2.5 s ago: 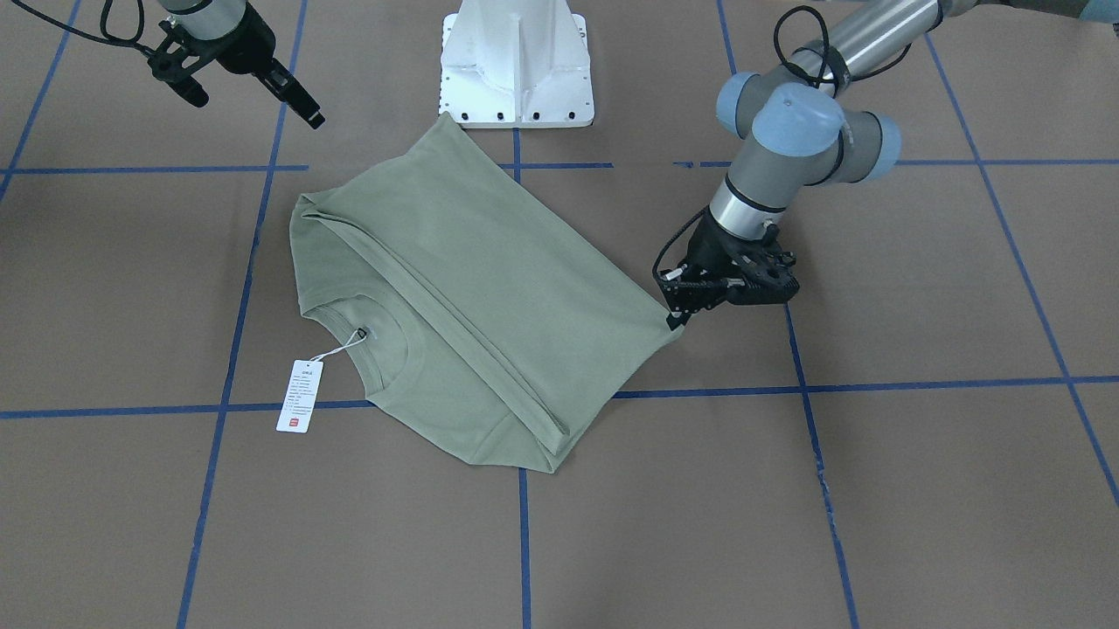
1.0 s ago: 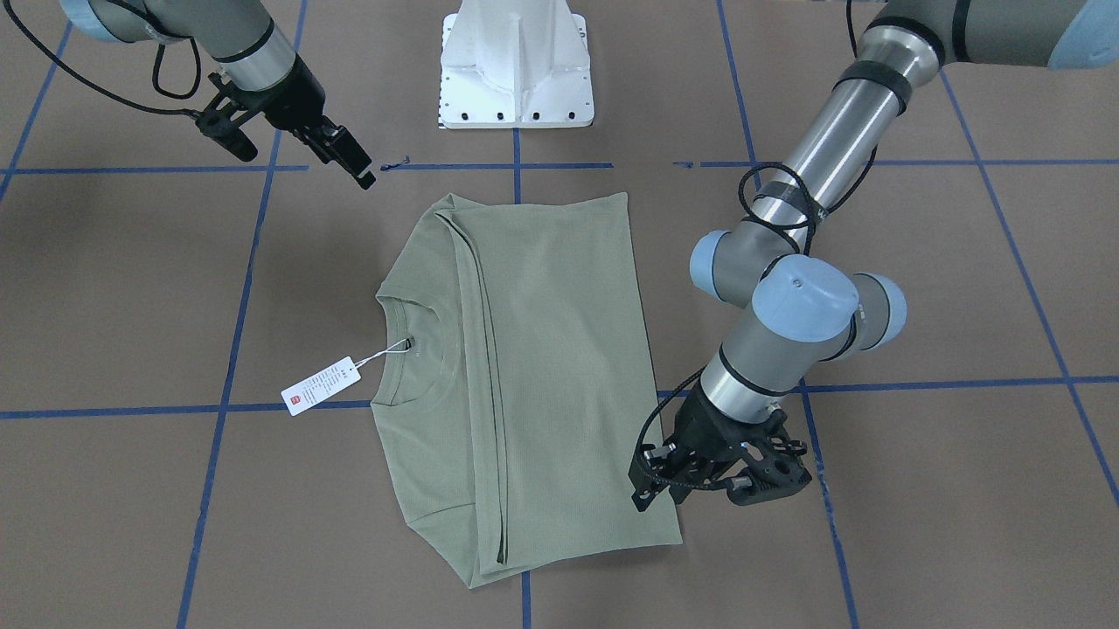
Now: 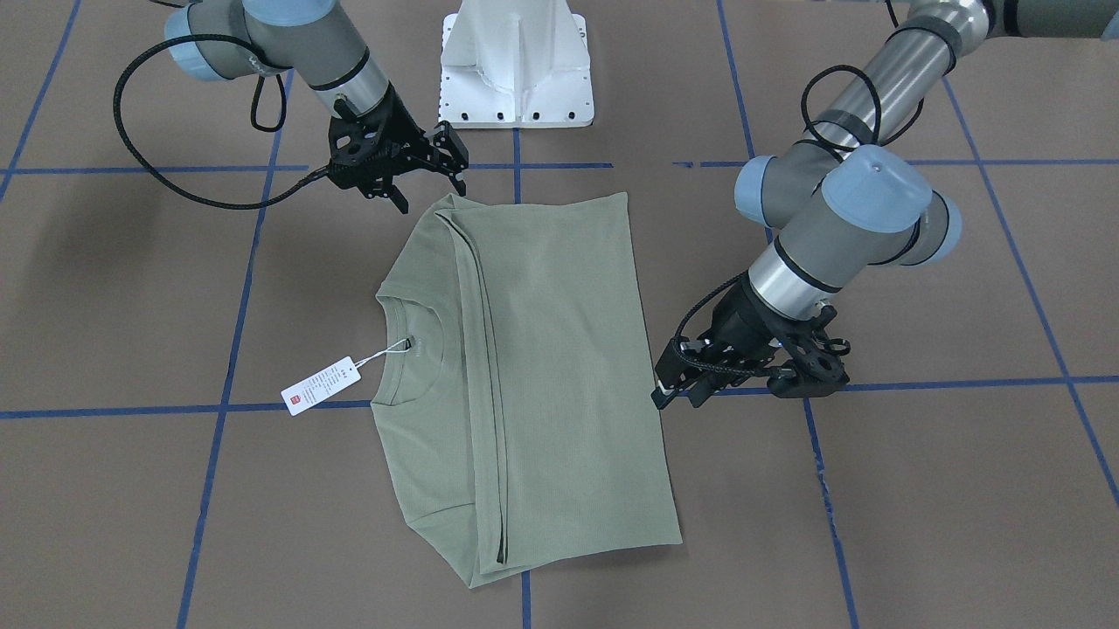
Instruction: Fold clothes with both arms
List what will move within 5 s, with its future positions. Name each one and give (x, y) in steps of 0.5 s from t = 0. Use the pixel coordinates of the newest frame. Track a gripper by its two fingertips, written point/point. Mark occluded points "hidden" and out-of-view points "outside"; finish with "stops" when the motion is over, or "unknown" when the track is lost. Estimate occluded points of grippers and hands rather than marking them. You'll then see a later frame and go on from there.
robot's right gripper: (463, 195)/(410, 211) (460, 205)/(415, 226) (458, 210)/(417, 229) (460, 210)/(429, 225) (446, 220)/(445, 221) (431, 224)/(429, 225) (418, 201)/(416, 202) (431, 186)/(423, 189) (446, 182)/(403, 195) (440, 201)/(403, 197) (440, 214)/(409, 204)

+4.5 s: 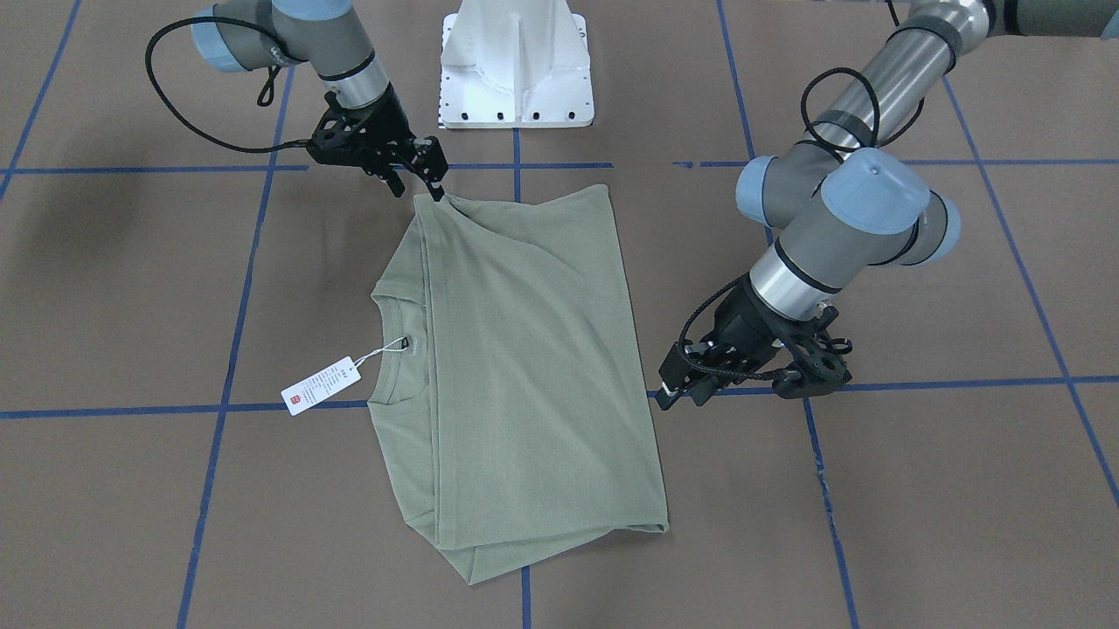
robot's left gripper: (693, 402)/(660, 405) (693, 402)/(660, 406) (694, 403)/(662, 406) (699, 399)/(667, 402) (703, 392)/(671, 394) (659, 321)/(632, 326) (613, 210)/(590, 216) (603, 183)/(581, 191) (603, 186)/(584, 193) (603, 189)/(587, 196) (591, 185)/(590, 186)
robot's right gripper: (440, 200)/(403, 197) (440, 213)/(408, 203) (442, 216)/(416, 208) (428, 216)/(426, 215) (427, 209)/(425, 208) (422, 199)/(420, 199) (424, 195)/(422, 195) stops

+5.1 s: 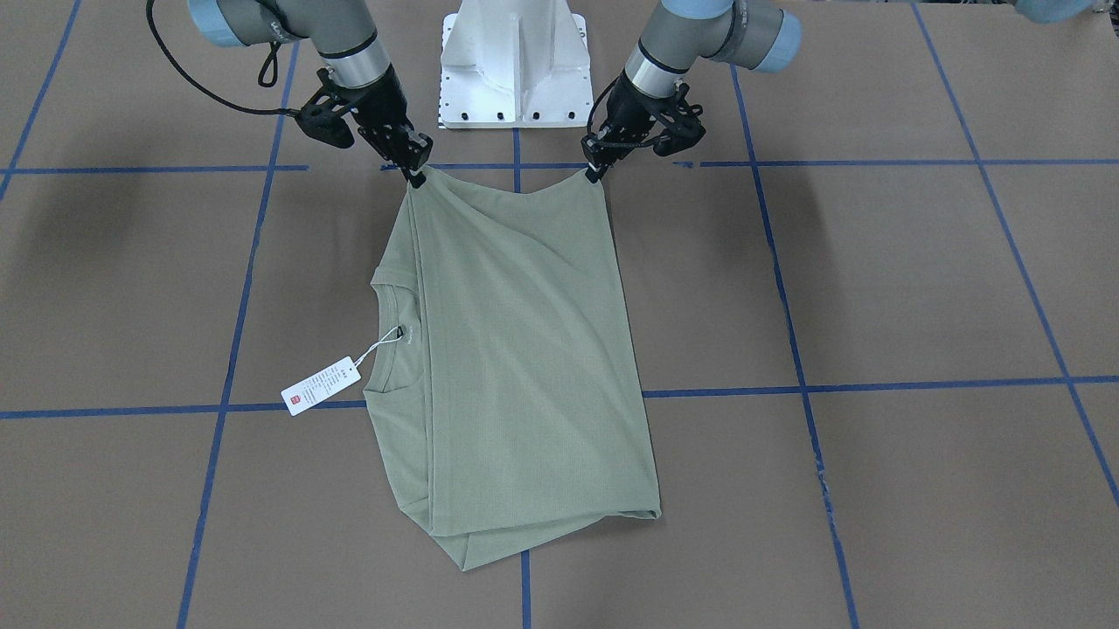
green T-shirt with tag: (510, 365) (493, 320) (489, 295) (485, 270) (486, 299) (488, 336) (488, 341) (489, 347) stops
robot's left gripper: (590, 182)/(589, 182) (575, 134)/(575, 134) (576, 84)/(576, 84) (568, 61)/(568, 61) (579, 155)/(578, 155) (605, 289)/(604, 290) (629, 397)/(627, 398) (699, 453)/(659, 465) (767, 444)/(707, 449) (938, 416)/(871, 399) (1117, 398)/(1039, 375)
robot's right gripper: (420, 187)/(418, 186) (395, 146)/(394, 145) (376, 103)/(374, 102) (377, 120)/(375, 119) (382, 204)/(380, 203) (383, 302)/(381, 300) (388, 377)/(386, 376) (354, 441)/(313, 429) (244, 466)/(179, 454) (35, 463)/outside outside

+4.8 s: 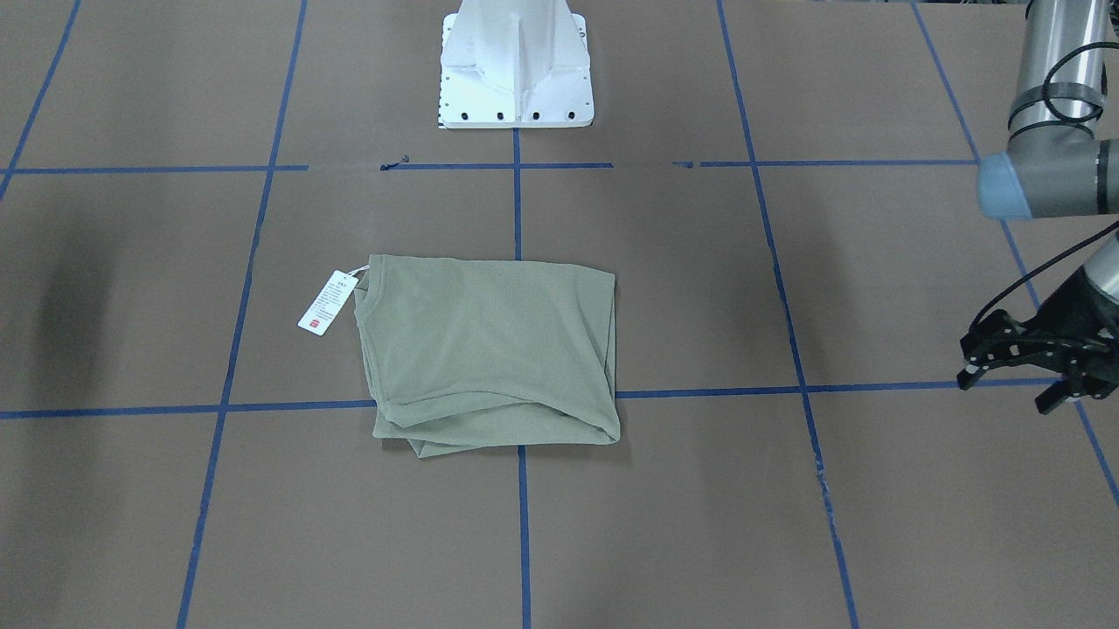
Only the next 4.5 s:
robot's left gripper: (1036, 408)/(963, 385) outside/(1112, 358) outside outside outside outside outside stops

